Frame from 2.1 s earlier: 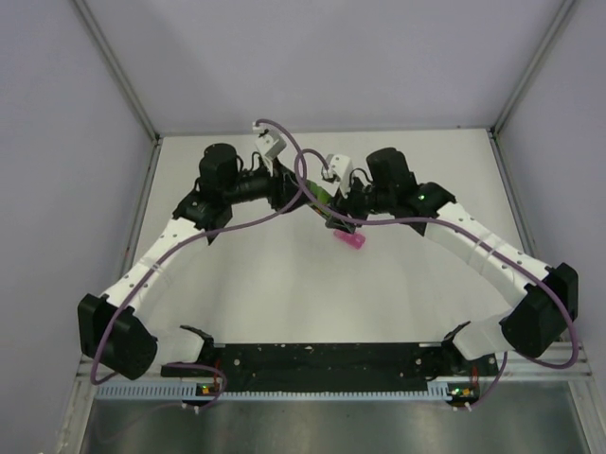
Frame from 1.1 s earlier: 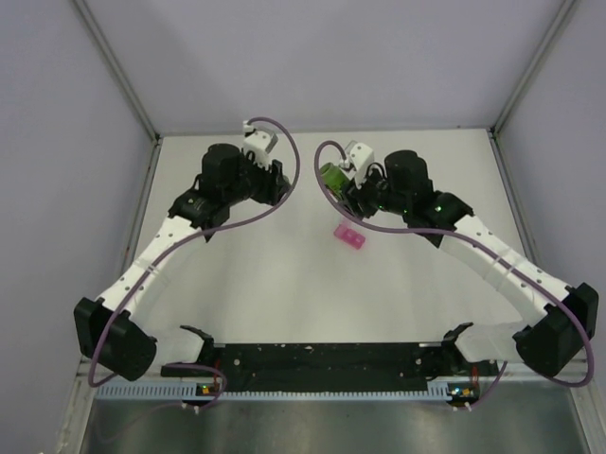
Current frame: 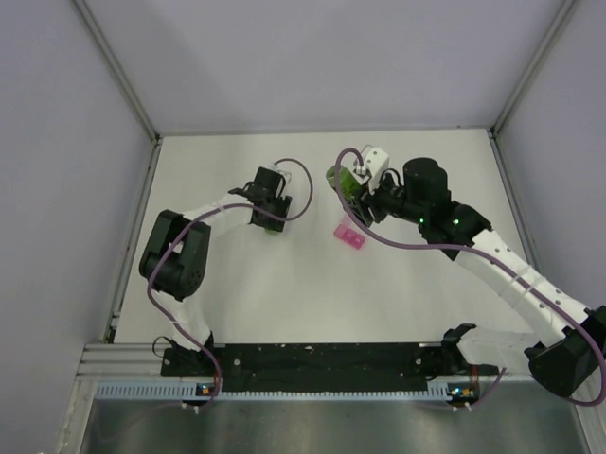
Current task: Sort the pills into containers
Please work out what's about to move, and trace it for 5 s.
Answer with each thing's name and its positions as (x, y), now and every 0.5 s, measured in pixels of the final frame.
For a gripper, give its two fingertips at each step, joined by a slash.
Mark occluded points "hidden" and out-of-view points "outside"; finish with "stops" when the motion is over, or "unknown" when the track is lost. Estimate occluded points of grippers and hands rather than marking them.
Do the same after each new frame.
green pill bottle: (345, 184) (345, 185) (345, 185) (347, 190) (343, 197) (340, 202) (339, 201) (339, 200) (330, 189) (326, 181) (325, 182)
robot's left gripper: (266, 223)/(281, 228) (265, 225)/(282, 229) (263, 225)/(284, 230) (270, 196)/(296, 207) (304, 188)/(320, 206) (325, 181)/(340, 196) (330, 193)/(344, 200) (332, 191)/(342, 196) (320, 182)/(327, 183) (315, 174)/(320, 173) (315, 176)/(320, 174)
robot's right gripper: (346, 204)/(358, 189) (346, 206)/(358, 190) (347, 206)/(358, 191) (350, 211)/(361, 196) (343, 222)/(351, 206) (340, 223)/(348, 208) (341, 221)/(349, 206) (341, 220)/(350, 203) (335, 203)/(350, 175) (329, 200)/(343, 173) (327, 197)/(340, 172)

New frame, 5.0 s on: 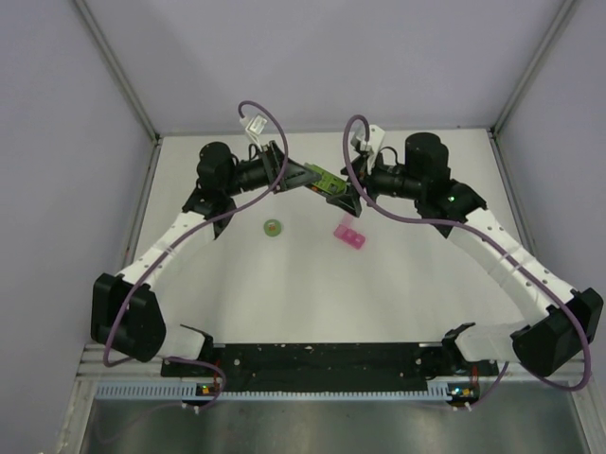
green pill bottle: (325, 182) (325, 181) (325, 181) (324, 182) (324, 182) (324, 183) (326, 183) (335, 179) (356, 169) (371, 161) (373, 162)
robot's left gripper: (315, 176)/(320, 175) (315, 176)/(319, 174) (315, 177)/(319, 175) (316, 178)/(319, 176) (316, 179)/(319, 177) (315, 179)/(319, 177) (314, 179)/(321, 178) (306, 173)/(317, 175) (294, 166)/(308, 181) (326, 192)/(341, 206) (338, 200)/(348, 212)
robot's right gripper: (327, 197)/(341, 171) (327, 197)/(339, 173) (326, 196)/(338, 173) (325, 197)/(337, 173) (326, 200)/(338, 176) (327, 198)/(335, 183) (328, 200)/(336, 185) (335, 196)/(343, 181) (358, 186)/(369, 172) (372, 179)/(384, 165) (373, 179)/(385, 166)

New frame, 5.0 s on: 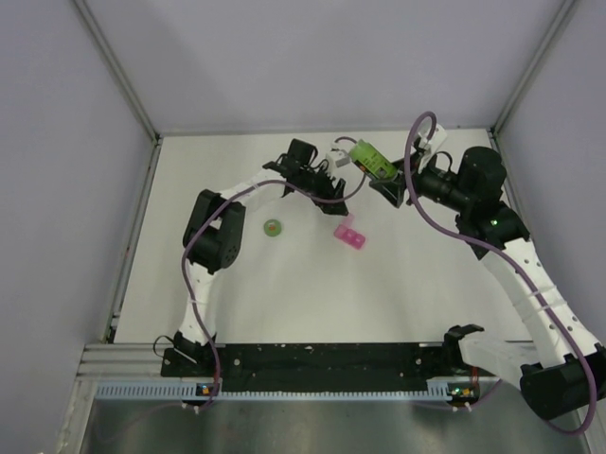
green pill bottle: (373, 162) (371, 163) (370, 164) (370, 165) (370, 165) (370, 165) (370, 165) (370, 166) (366, 182) (361, 203) (354, 214)
pink pill organizer: (349, 236) (349, 236) (349, 236) (349, 236) (357, 234) (360, 230) (360, 232) (356, 238) (347, 238) (338, 235) (330, 231)
robot's left gripper: (339, 202)/(348, 213) (347, 207)/(353, 216) (348, 211)/(352, 216) (348, 213)/(350, 216) (348, 215)/(349, 216) (348, 217)/(348, 218) (346, 221)/(346, 221) (342, 224)/(342, 224) (329, 229)/(329, 229) (321, 225)/(321, 225) (313, 224)/(313, 224)
robot's right gripper: (372, 179)/(385, 166) (371, 182)/(383, 168) (371, 182)/(383, 169) (370, 183)/(382, 169) (370, 182)/(382, 169) (370, 183)/(382, 169) (370, 182)/(382, 169) (370, 183)/(382, 169) (367, 196)/(377, 183) (363, 221)/(373, 208) (360, 227)/(369, 214)

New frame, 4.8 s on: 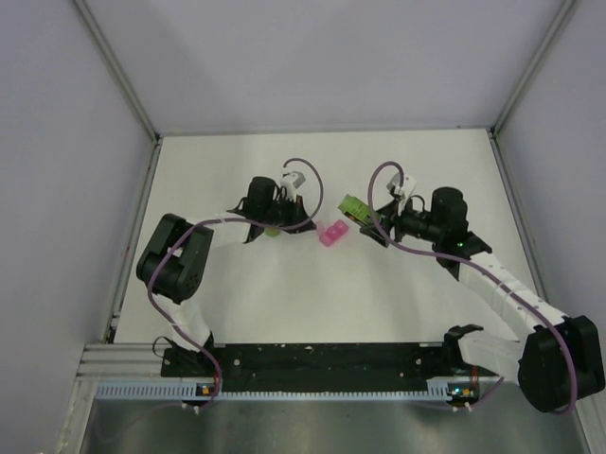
green pill bottle: (358, 212) (348, 218) (344, 226) (342, 228) (341, 230) (340, 231) (339, 233) (338, 235) (336, 234) stops
robot's right gripper: (362, 226)/(371, 214) (352, 233)/(360, 220) (348, 240)/(356, 227) (347, 242)/(355, 230) (347, 244)/(354, 232) (347, 246)/(355, 234) (344, 247)/(352, 235) stops

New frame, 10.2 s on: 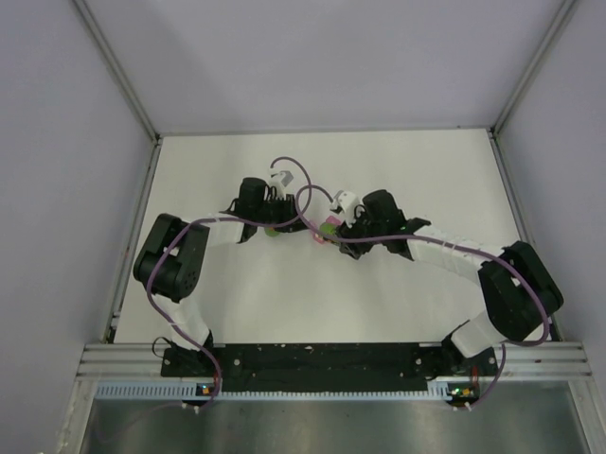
green pill bottle: (334, 234) (334, 234) (334, 231) (336, 227) (335, 220) (333, 212) (336, 209) stops
robot's left gripper: (307, 225)/(310, 225) (307, 224)/(310, 225) (305, 224)/(311, 225) (305, 219)/(313, 221) (306, 208)/(316, 211) (313, 209)/(321, 211) (318, 210)/(326, 211) (324, 209)/(331, 210) (324, 208)/(331, 210) (322, 205)/(329, 209) (317, 203)/(325, 207)
robot's right gripper: (342, 248)/(351, 236) (341, 248)/(350, 236) (341, 245)/(350, 233) (341, 241)/(351, 229) (339, 233)/(350, 221) (337, 226)/(348, 215) stops

